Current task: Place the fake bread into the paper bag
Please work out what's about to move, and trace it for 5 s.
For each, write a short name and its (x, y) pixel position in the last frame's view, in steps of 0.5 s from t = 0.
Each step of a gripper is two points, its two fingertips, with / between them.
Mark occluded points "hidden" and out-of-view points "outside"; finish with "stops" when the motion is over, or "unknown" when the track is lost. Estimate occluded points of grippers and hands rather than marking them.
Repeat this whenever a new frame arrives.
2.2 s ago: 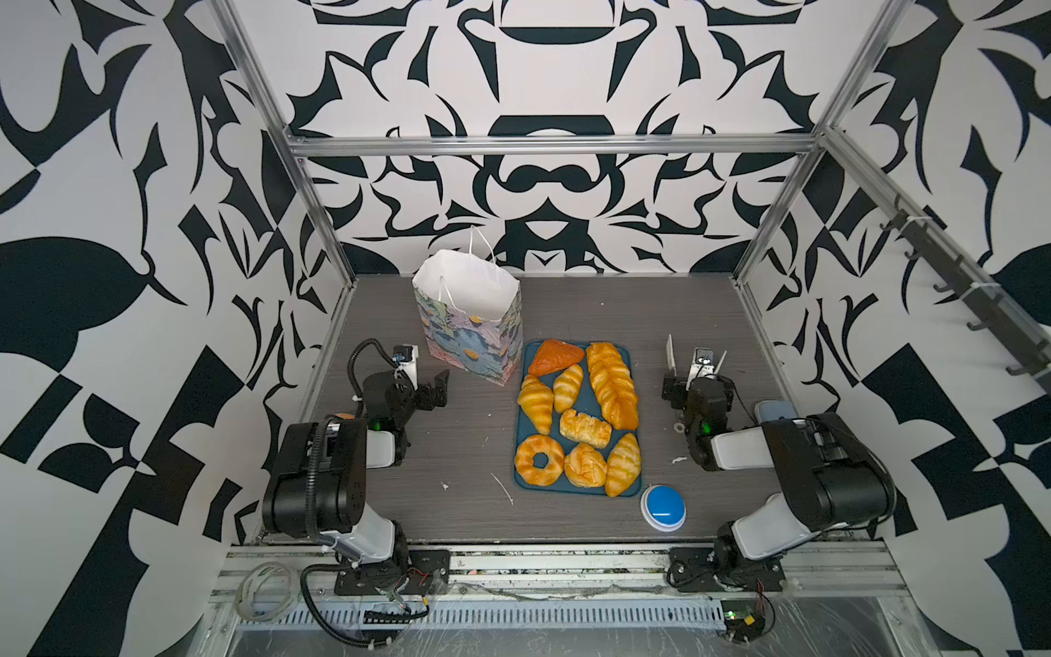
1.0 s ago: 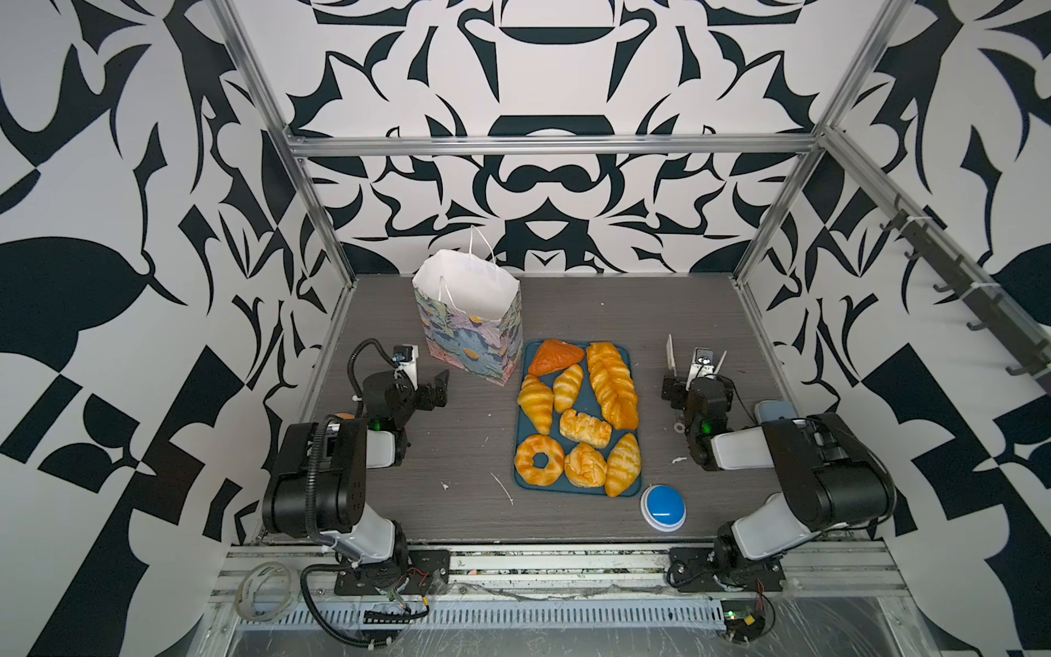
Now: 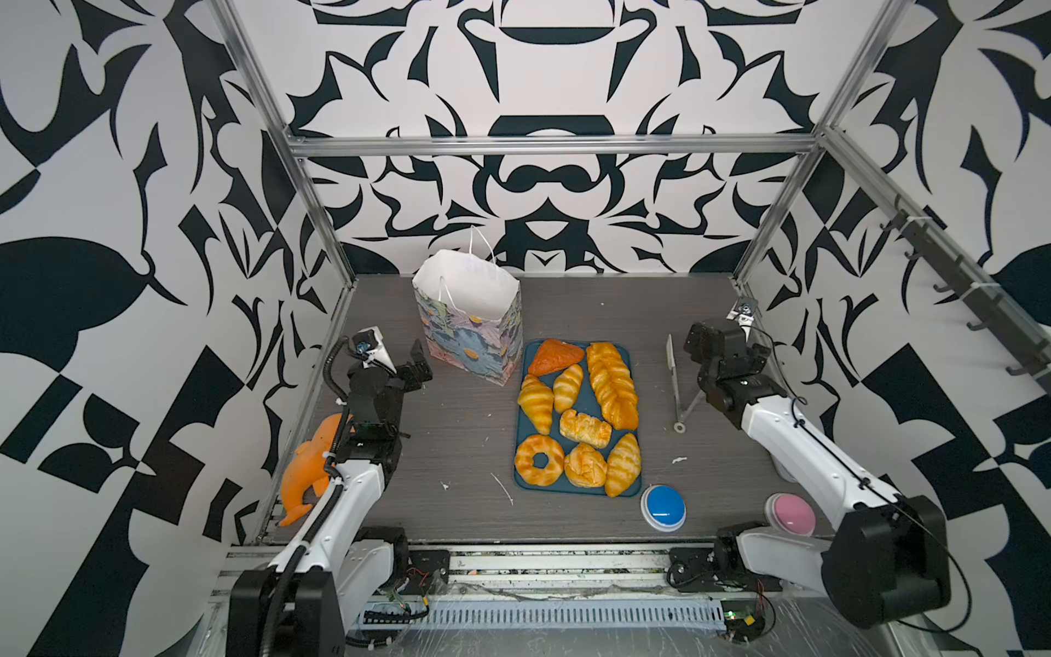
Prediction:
robot's left gripper: (373, 352)/(417, 341) (367, 330)/(408, 307) (416, 294)/(449, 276) (455, 296)/(474, 286) (450, 300)/(453, 298) (431, 298)/(432, 298) (424, 300)/(428, 299) (412, 307)/(425, 304) (406, 315)/(419, 312) stops
robot's right gripper: (706, 328)/(752, 346) (708, 339)/(756, 360) (689, 367)/(736, 383) (685, 371)/(732, 386) (685, 380)/(731, 394) (682, 394)/(729, 410) (675, 398)/(718, 416) (673, 396)/(715, 412) (672, 396)/(712, 412) (668, 393)/(704, 408) (668, 390)/(702, 403)

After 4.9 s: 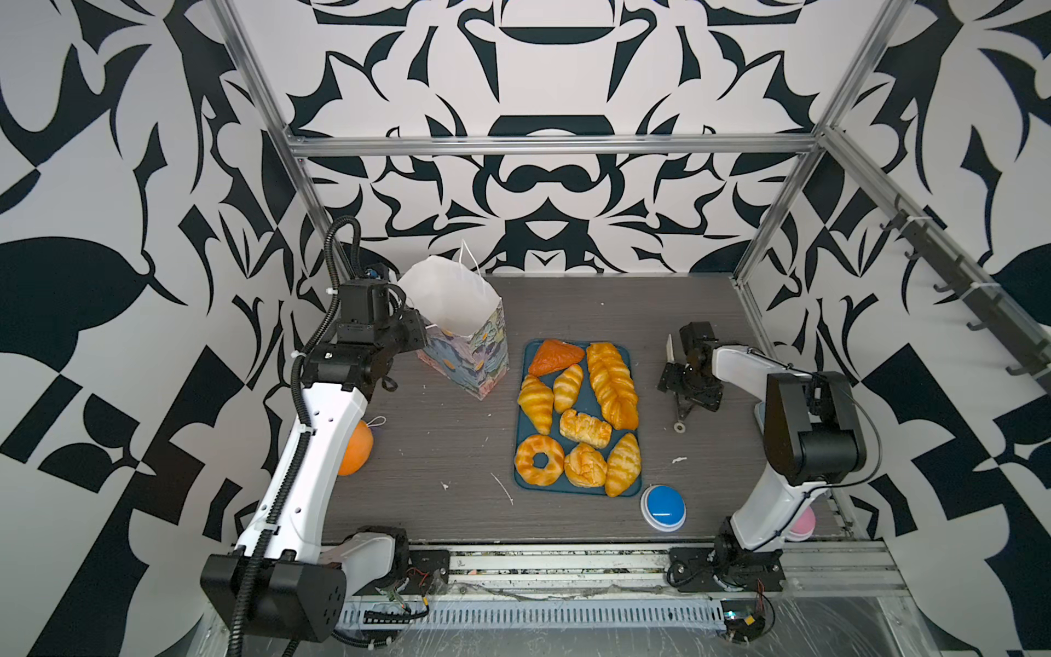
tongs with white slotted tips: (688, 381) (688, 381) (687, 381) (688, 379) (691, 376) (688, 371) (661, 364) (636, 372) (619, 395) (614, 415) (609, 423)
robot's right gripper: (667, 390)/(701, 404) (669, 389)/(702, 402) (672, 390)/(699, 400) (677, 388)/(700, 397) (681, 385)/(703, 394) (677, 385)/(699, 392) (652, 383)/(673, 385) (621, 387)/(642, 385) (609, 419)/(630, 412) (610, 438)/(630, 427) (610, 444)/(630, 432)

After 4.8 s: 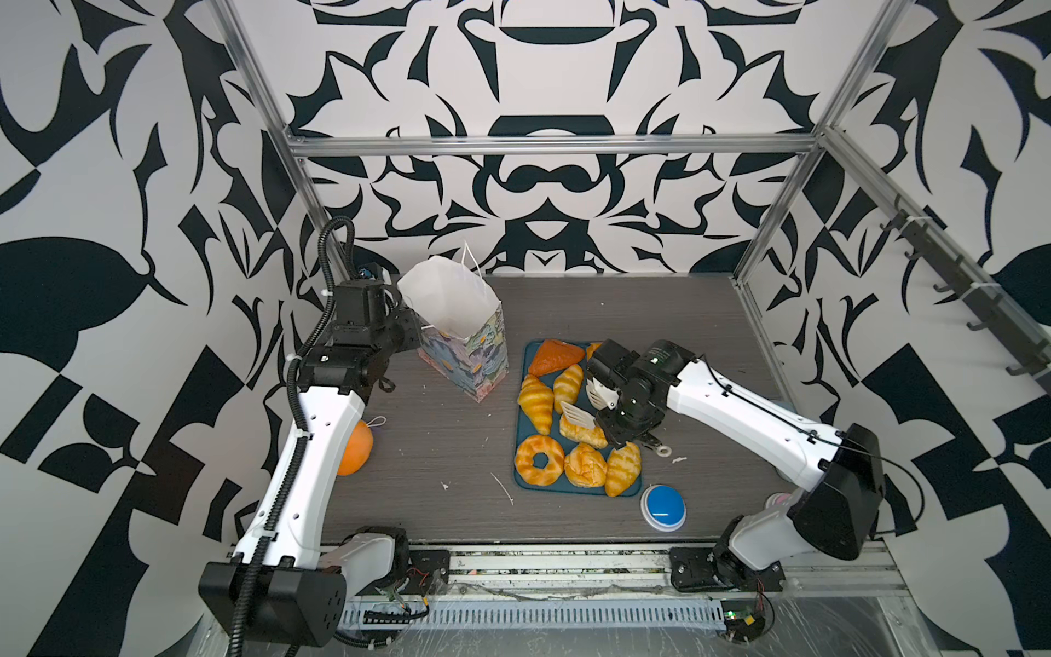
tongs with white slotted tips: (611, 420) (606, 427) (605, 429) (603, 430) (602, 430) (605, 424) (603, 404) (595, 366) (580, 327) (545, 302) (500, 301)
rectangular flaky pastry: (585, 429) (585, 429) (585, 428) (585, 422) (585, 421) (587, 412) (581, 388) (569, 342) (551, 296) (511, 273) (468, 277)
robot's right gripper: (610, 442)/(630, 430) (607, 448)/(628, 435) (608, 450)/(628, 436) (604, 452)/(624, 437) (606, 451)/(625, 435) (611, 443)/(626, 431) (611, 419)/(625, 408) (596, 379)/(612, 370) (577, 344)/(594, 336) (541, 314)/(557, 306) (499, 321)/(513, 313)

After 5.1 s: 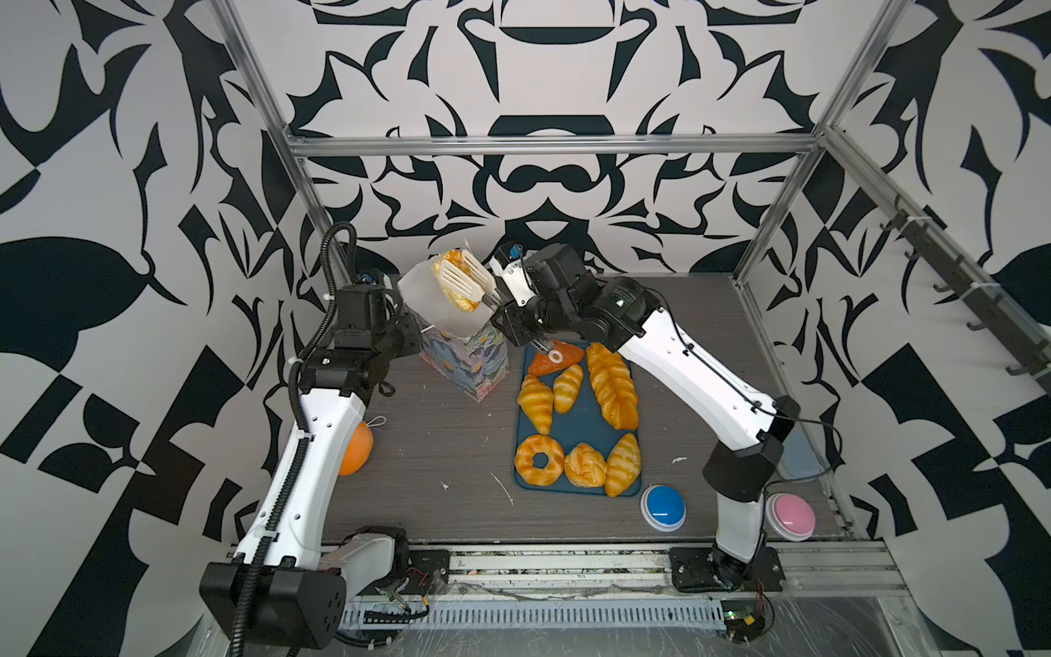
tongs with white slotted tips: (491, 302) (484, 309) (486, 312) (488, 312) (538, 323) (588, 333) (595, 362) (598, 387) (596, 397) stops
rectangular flaky pastry: (460, 279) (458, 291) (460, 319) hidden hidden hidden hidden hidden hidden hidden hidden
robot's right gripper: (493, 320)/(507, 312) (483, 328)/(498, 320) (483, 333)/(503, 323) (485, 332)/(506, 322) (519, 325)/(541, 313) (576, 352)/(599, 344) (588, 381)/(611, 376) (591, 404)/(613, 401) (588, 419)/(610, 417) stops

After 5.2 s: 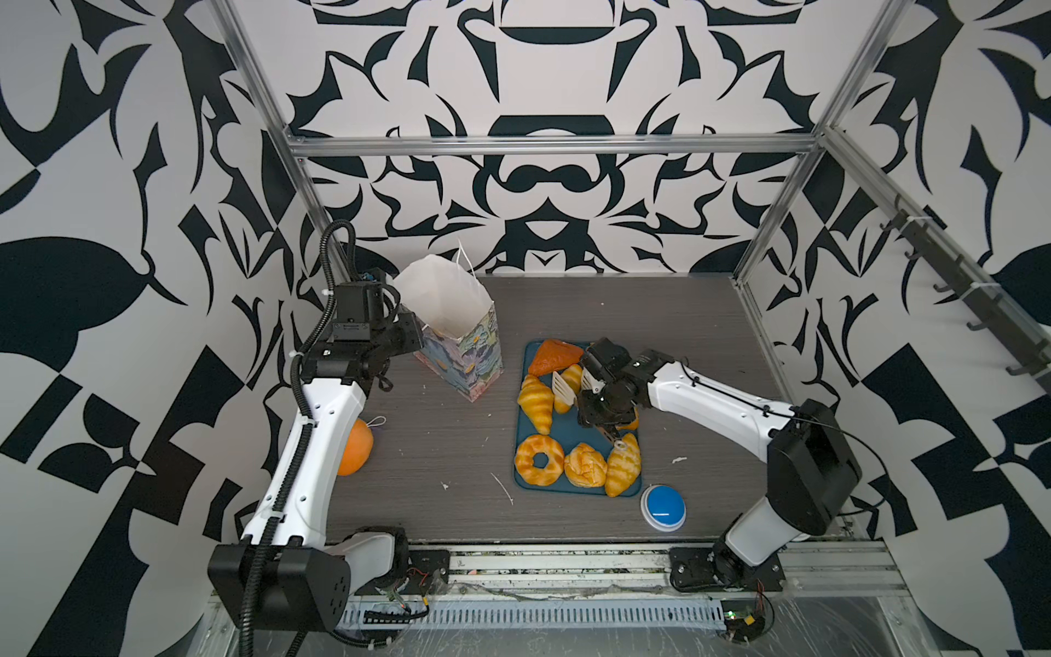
tongs with white slotted tips: (588, 402) (587, 404) (593, 401) (599, 395) (599, 381) (583, 362) (558, 344) (526, 332) (500, 324) stops
small striped bread roll: (567, 389) (568, 389) (571, 386) (574, 378) (570, 361) (547, 334) (511, 310) (479, 300) (454, 295) (446, 298) (457, 302)
robot's right gripper: (579, 422)/(601, 420) (582, 422)/(600, 421) (589, 418)/(599, 418) (596, 413)/(605, 412) (593, 396)/(601, 395) (578, 374)/(586, 373) (551, 358)/(560, 355) (522, 348)/(530, 345) (490, 341)/(499, 337) (485, 338)/(494, 335) (490, 343)/(502, 338)

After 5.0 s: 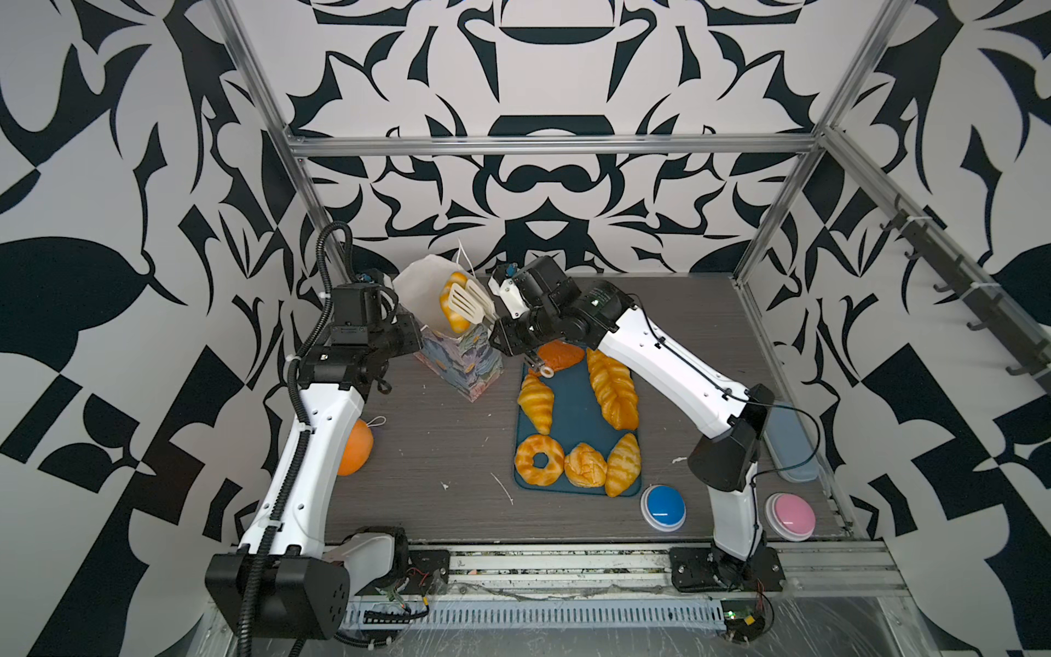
tongs with white slotted tips: (494, 322) (493, 322) (497, 322) (505, 316) (543, 309) (582, 325) (589, 355) (586, 381) (580, 394) (574, 403) (570, 409)
robot's right gripper: (490, 343)/(502, 338) (488, 343)/(504, 337) (490, 342)/(509, 335) (493, 338)/(512, 332) (532, 327)/(551, 321) (573, 342)/(593, 338) (581, 374)/(600, 370) (579, 402)/(598, 397) (573, 413)/(594, 408) (567, 424)/(588, 417) (565, 429)/(586, 421)

